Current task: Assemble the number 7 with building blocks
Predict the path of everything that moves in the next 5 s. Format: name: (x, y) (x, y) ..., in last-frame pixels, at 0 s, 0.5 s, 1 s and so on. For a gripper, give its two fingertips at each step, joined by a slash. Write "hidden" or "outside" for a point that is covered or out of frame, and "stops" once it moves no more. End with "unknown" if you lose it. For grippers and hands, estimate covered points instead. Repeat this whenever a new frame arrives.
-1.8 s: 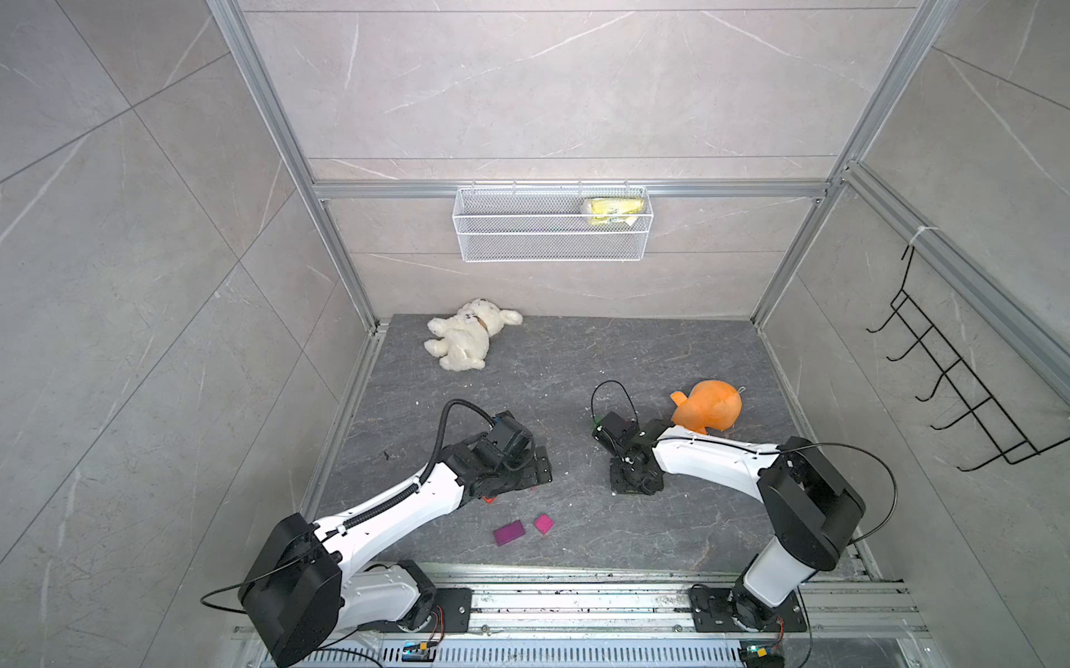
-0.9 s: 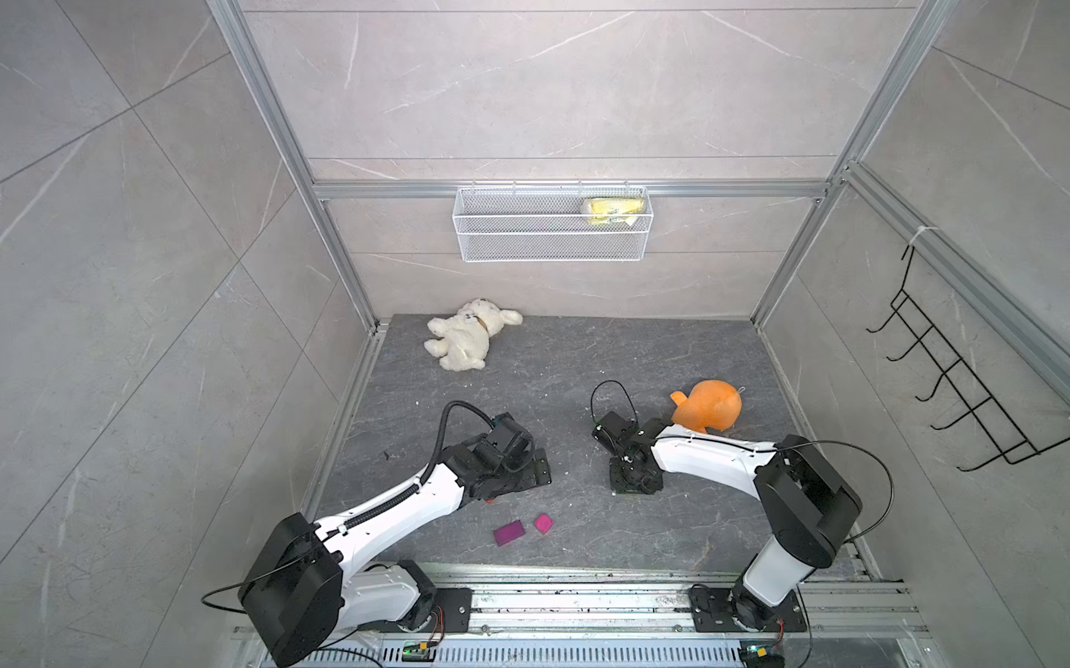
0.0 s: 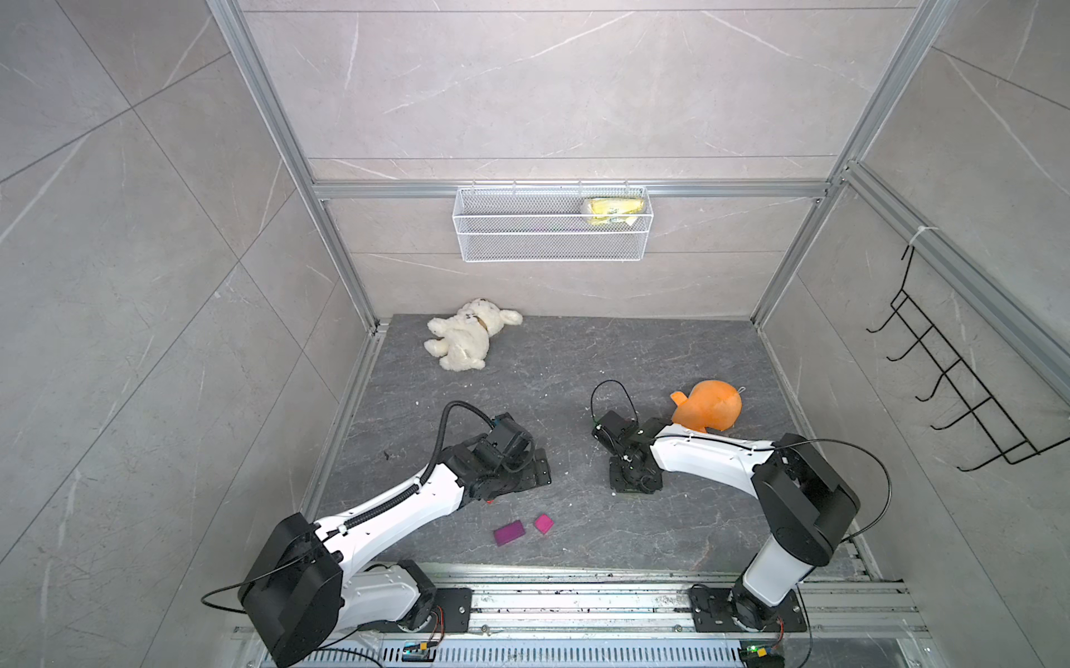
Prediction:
robot's left gripper: (509, 479)/(548, 468) (509, 480)/(548, 470) (509, 480)/(548, 470) (508, 481)/(547, 470) (508, 481)/(547, 471) (508, 481)/(547, 470) (486, 475)/(529, 465) (450, 477)/(491, 459) (452, 488)/(489, 471) (441, 481)/(476, 464) (451, 467)/(482, 452)
robot's right gripper: (624, 486)/(637, 487) (623, 485)/(637, 485) (623, 485)/(637, 485) (623, 484)/(637, 485) (623, 484)/(637, 484) (617, 479)/(643, 481) (612, 446)/(643, 449) (596, 459)/(625, 458) (559, 476)/(585, 471) (526, 477)/(550, 468) (532, 484)/(557, 476)

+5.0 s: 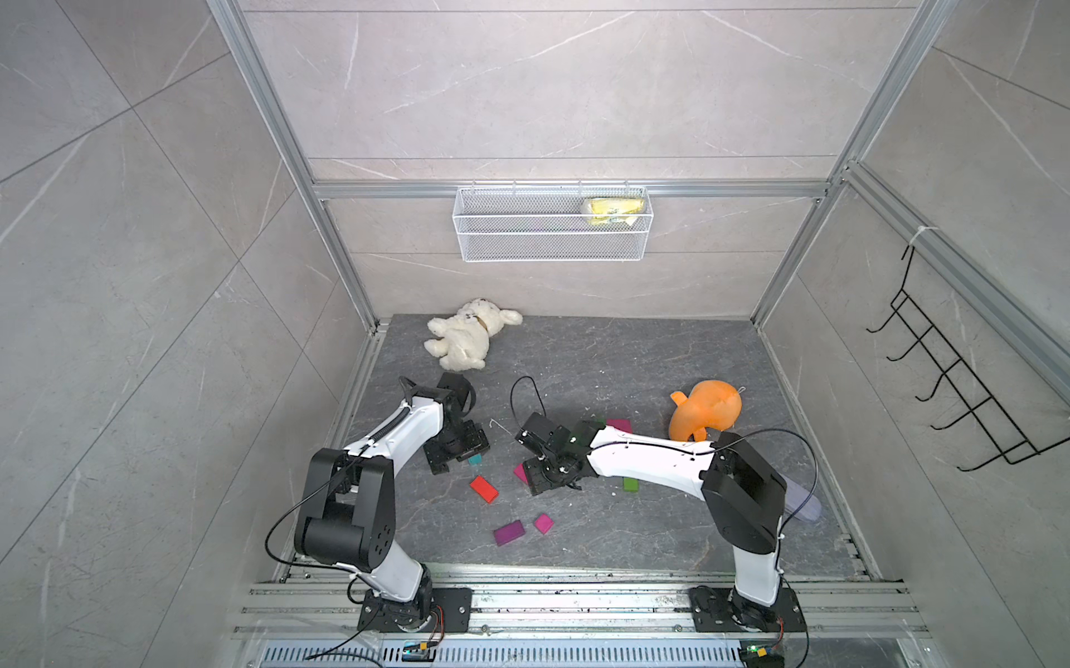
robot's left gripper: (450, 468)/(482, 452) (454, 470)/(480, 457) (457, 464)/(482, 452) (464, 461)/(477, 455) (472, 457)/(482, 450) (476, 444)/(485, 436) (477, 448)/(493, 433) (459, 436)/(484, 416) (462, 435)/(477, 426) (472, 432)/(484, 424) (474, 436)/(485, 428)
robot's right gripper: (530, 483)/(554, 475) (554, 482)/(580, 474) (552, 484)/(578, 477) (551, 485)/(578, 478) (550, 487)/(576, 481) (545, 487)/(570, 480) (531, 488)/(555, 480) (522, 496)/(543, 489) (527, 497)/(544, 493) (525, 485)/(537, 483) (523, 478)/(535, 474)

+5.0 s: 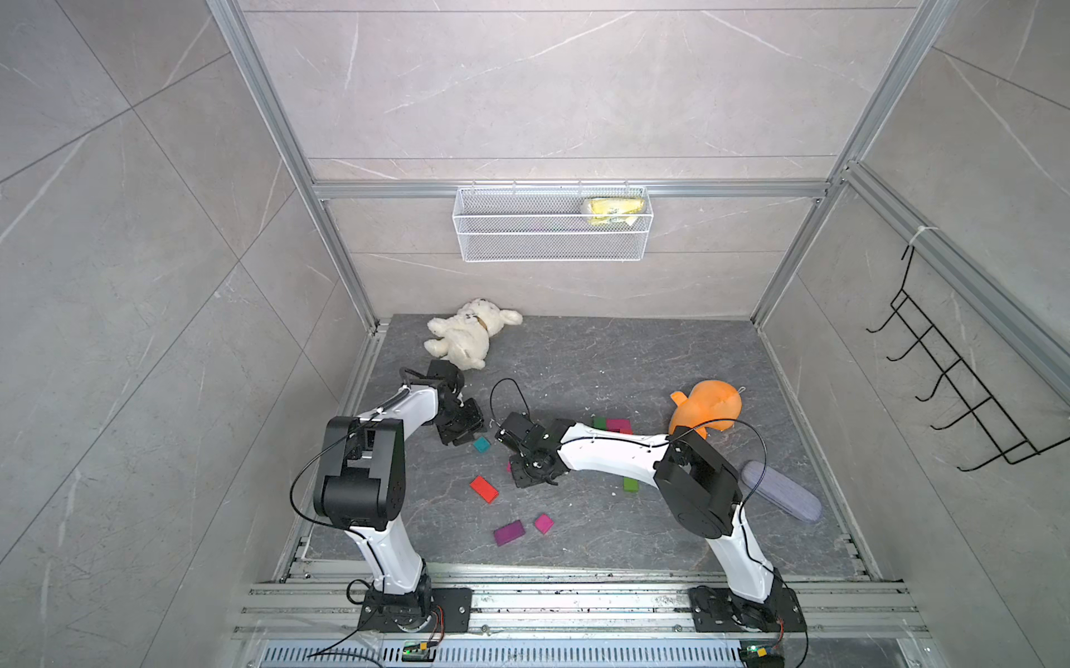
teal cube block: (481, 444) (483, 446) (485, 446) (488, 446) (492, 446) (496, 446) (501, 444) (503, 443) (503, 443) (503, 443) hidden
robot's left gripper: (474, 435)/(485, 428) (477, 441)/(488, 434) (480, 440)/(490, 433) (481, 441)/(491, 432) (488, 441)/(497, 432) (491, 441)/(500, 432) (495, 440)/(503, 430) (498, 439)/(506, 429) (497, 439)/(508, 426) (470, 454)/(499, 428) (429, 474)/(454, 441)
robot's right gripper: (522, 477)/(534, 474) (520, 476)/(533, 472) (515, 468)/(528, 465) (516, 463)/(530, 460) (516, 460)/(530, 457) (516, 459)/(530, 456) (519, 455)/(533, 451) (523, 450)/(536, 446) (518, 451)/(539, 444) (517, 459)/(538, 453) (478, 465)/(499, 463)

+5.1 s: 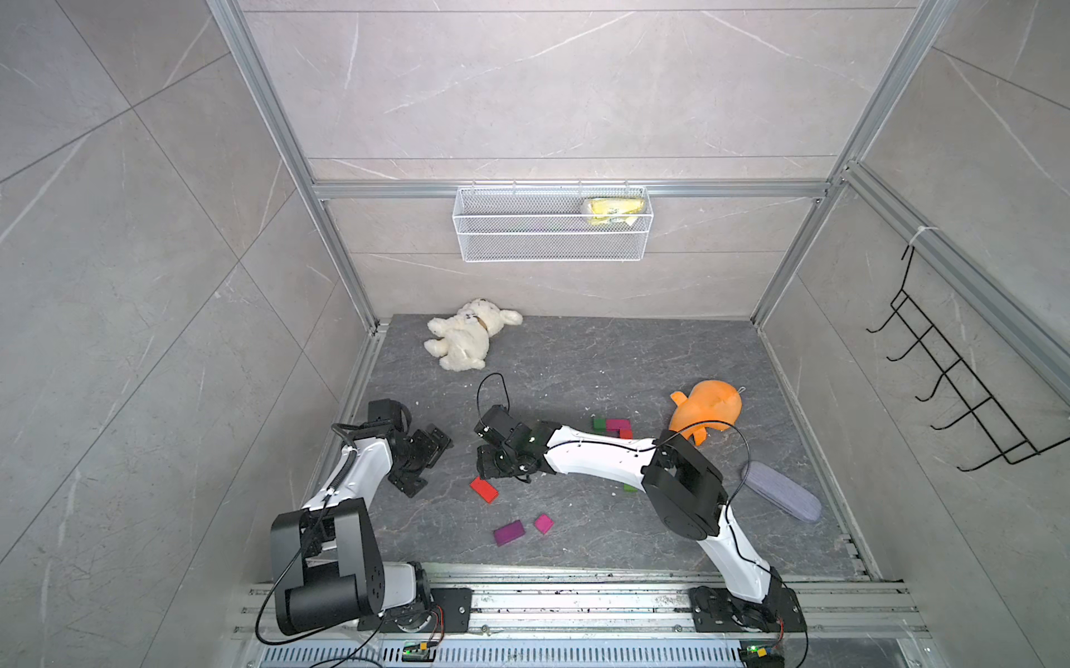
red rectangular block: (483, 489) (483, 489) (483, 489) (483, 489) (483, 490) (483, 491) (484, 493) (485, 494) hidden hidden (528, 469)
robot's left gripper: (427, 479)/(452, 445) (429, 479)/(452, 444) (430, 479)/(453, 445) (431, 479)/(454, 446) (435, 477)/(456, 445) (424, 484)/(446, 449) (421, 484)/(442, 448) (419, 485)/(440, 448) (419, 486)/(439, 449) (426, 479)/(447, 444) (446, 467)/(470, 438)
robot's right gripper: (478, 467)/(499, 465) (474, 464)/(496, 463) (481, 452)/(503, 452) (480, 452)/(502, 452) (477, 447)/(500, 445) (475, 487)/(498, 474) (472, 497)/(492, 482) (475, 496)/(491, 484) (480, 492)/(490, 485) (506, 452)/(518, 448) (526, 463)/(537, 461)

